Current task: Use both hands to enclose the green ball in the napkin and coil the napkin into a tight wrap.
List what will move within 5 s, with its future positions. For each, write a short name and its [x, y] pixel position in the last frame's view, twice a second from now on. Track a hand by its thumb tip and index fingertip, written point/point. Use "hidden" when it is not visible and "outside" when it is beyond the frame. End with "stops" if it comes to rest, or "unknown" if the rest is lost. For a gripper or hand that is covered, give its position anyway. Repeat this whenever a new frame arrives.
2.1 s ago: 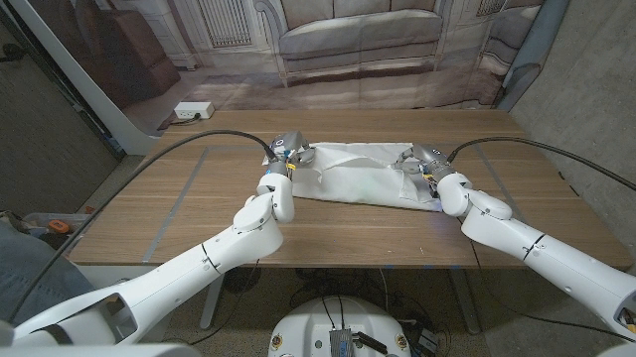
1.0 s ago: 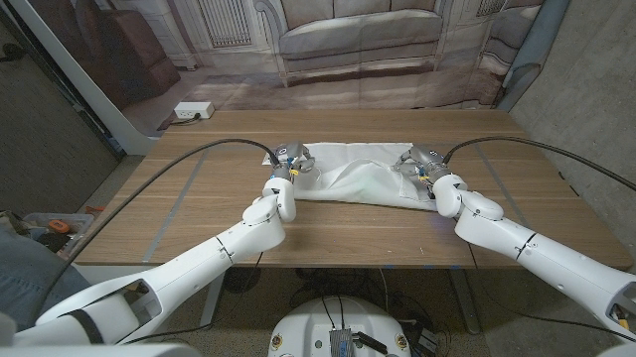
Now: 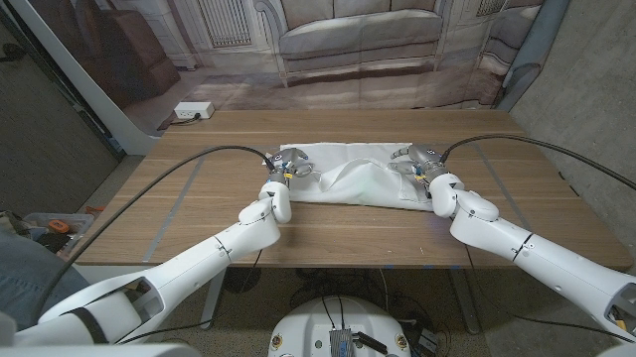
left hand: [313, 168]/[309, 158] [309, 164]/[304, 155] [306, 161]/[300, 152] [304, 155]/[297, 147] [303, 154]/[292, 141] [306, 163]/[292, 144] [308, 183]/[299, 160] [307, 193]/[300, 168] [308, 197]/[302, 171] [309, 200]/[305, 174] [311, 204]/[308, 177]
right hand: [389, 165]/[392, 157] [389, 164]/[393, 153] [389, 161]/[395, 148] [389, 153]/[398, 140] [393, 149]/[403, 135] [398, 155]/[409, 138] [389, 176]/[399, 150] [382, 192]/[389, 166] [382, 199]/[388, 174] [384, 204]/[388, 179] [385, 208]/[388, 183]

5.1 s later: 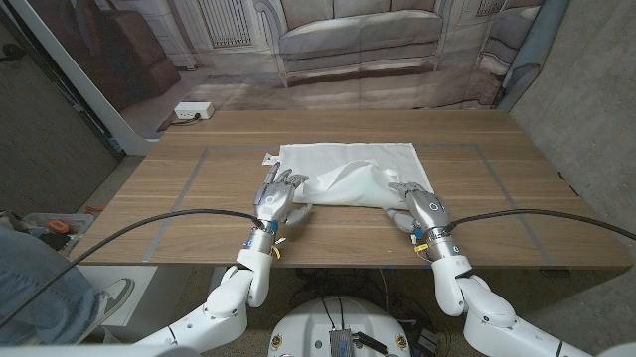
left hand: [311, 204]/[308, 178] [310, 205]/[308, 180] [309, 206]/[308, 182] [308, 206]/[308, 183] [308, 204]/[309, 184] [308, 200]/[310, 185] [307, 197]/[310, 186] [307, 192]/[311, 184] stops
right hand: [386, 209]/[389, 184] [387, 208]/[390, 184] [388, 207]/[391, 183] [389, 207]/[391, 183] [388, 208]/[390, 185] [387, 207]/[387, 188] [386, 206]/[385, 191] [384, 202]/[384, 187] [384, 201]/[384, 184] [384, 198]/[385, 185] [385, 193]/[387, 185]

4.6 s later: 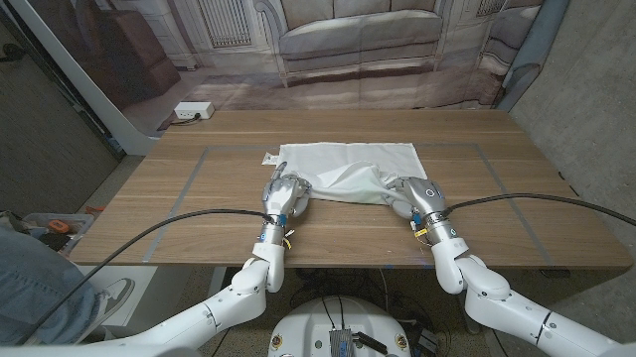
white napkin: [353, 174] [352, 172] [352, 169] [351, 166] [351, 163] [350, 160] [349, 156] [347, 157] stops
left hand: [307, 192]/[310, 186] [306, 187]/[310, 181] [306, 176]/[311, 171] [311, 162]/[316, 157] [316, 150]/[320, 146] [318, 140]/[319, 135] [315, 135]/[317, 130] [315, 139]/[315, 134] [316, 144]/[314, 141] stops
right hand: [385, 197]/[386, 185] [386, 192]/[388, 184] [385, 184]/[387, 177] [386, 173]/[389, 168] [385, 161]/[388, 157] [383, 151]/[387, 147] [379, 146]/[384, 141] [379, 148]/[384, 143] [380, 152]/[384, 148] [380, 153]/[384, 148] [379, 149]/[386, 141]

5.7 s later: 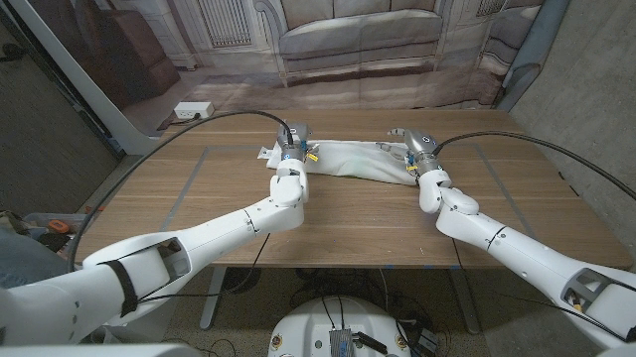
left hand: [319, 145]/[312, 132] [317, 155]/[308, 129] [317, 167]/[308, 137] [315, 175]/[308, 146] [314, 178]/[309, 151] [312, 179]/[309, 154] [312, 178]/[308, 154] [314, 177]/[310, 154] [317, 174]/[314, 154] [316, 169]/[315, 156] [316, 162]/[316, 154]
right hand: [377, 143]/[388, 132] [379, 145]/[392, 129] [380, 158]/[393, 136] [382, 170]/[392, 145] [385, 177]/[392, 152] [387, 181]/[391, 156] [386, 182]/[389, 158] [386, 182]/[389, 160] [386, 181]/[389, 162] [386, 175]/[389, 164] [386, 168]/[389, 161]

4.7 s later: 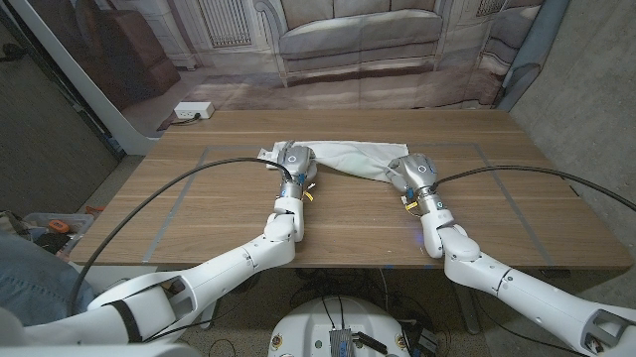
left hand: [315, 166]/[315, 157] [316, 159]/[316, 152] [318, 149]/[316, 143] [316, 140]/[314, 136] [313, 135]/[310, 131] [311, 135]/[307, 132] [311, 138]/[305, 135] [312, 139]/[304, 134] [312, 139]/[302, 131] [312, 135]/[301, 122] [318, 125]/[305, 112]
right hand: [386, 172]/[389, 165] [386, 164]/[389, 158] [384, 155]/[386, 149] [382, 147]/[384, 141] [381, 143]/[384, 136] [381, 144]/[384, 137] [382, 148]/[386, 141] [382, 150]/[387, 141] [382, 149]/[389, 136] [382, 142]/[393, 127] [388, 130]/[399, 118]

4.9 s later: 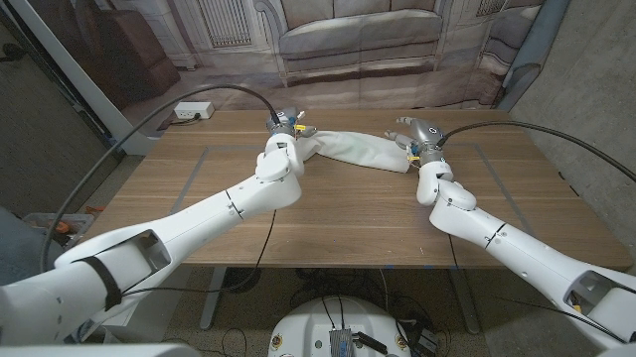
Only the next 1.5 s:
left hand: [316, 129]/[304, 113] [322, 113]/[306, 109] [297, 99]/[295, 109] [276, 92]/[281, 104]
right hand: [385, 133]/[396, 120] [396, 121]/[405, 114] [405, 116]/[403, 118] [417, 113]/[406, 121]

